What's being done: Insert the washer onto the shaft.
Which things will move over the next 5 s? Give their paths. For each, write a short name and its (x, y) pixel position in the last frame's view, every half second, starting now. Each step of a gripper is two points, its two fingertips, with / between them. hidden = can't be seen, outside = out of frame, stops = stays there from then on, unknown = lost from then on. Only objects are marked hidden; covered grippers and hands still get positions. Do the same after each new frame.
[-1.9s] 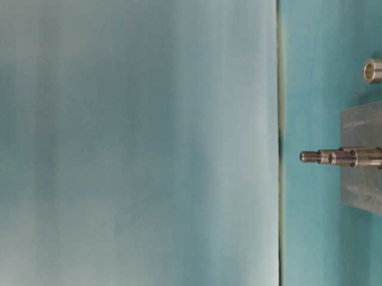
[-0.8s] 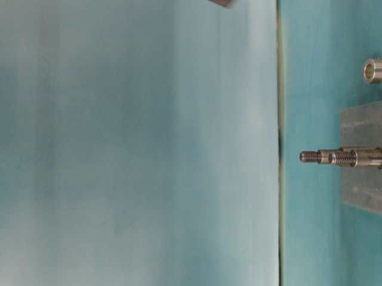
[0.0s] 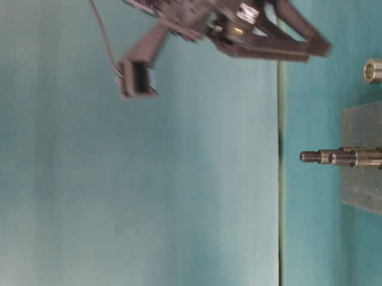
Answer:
small metal sleeve washer: (374, 71) (374, 71) (374, 71) (375, 71) (360, 83) (322, 111) (284, 139) (287, 150) (300, 154) (313, 156) (327, 157)
robot's right gripper: (337, 55)/(310, 62) (372, 72)/(338, 80) outside/(351, 79) outside/(361, 83) outside/(372, 78) (339, 92)/(325, 95) (283, 145)/(273, 144) (289, 161)/(278, 160) (307, 160)/(295, 159) (305, 163)/(293, 161) (333, 158)/(310, 155)

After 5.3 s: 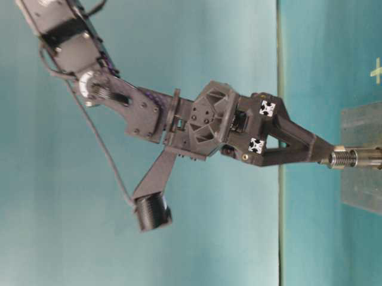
large metal sleeve washer: hidden hidden hidden hidden hidden hidden hidden (340, 79) (310, 128) (321, 151) (340, 155)
robot's right gripper: (329, 157)/(306, 154) (339, 158)/(316, 157) (334, 117)/(313, 116) (381, 61)/(345, 73) outside outside outside outside/(366, 65) (307, 134)/(295, 134) (330, 161)/(316, 159) (340, 163)/(325, 161)

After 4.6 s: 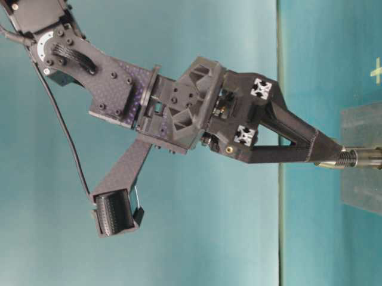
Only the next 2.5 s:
large metal sleeve washer: (326, 153) (343, 155) (360, 157) (374, 159) stops
robot's right gripper: (336, 159)/(321, 157) (340, 165)/(325, 162) (366, 166)/(335, 161) (377, 175)/(345, 167) (376, 181)/(344, 171) (309, 159)/(290, 153)

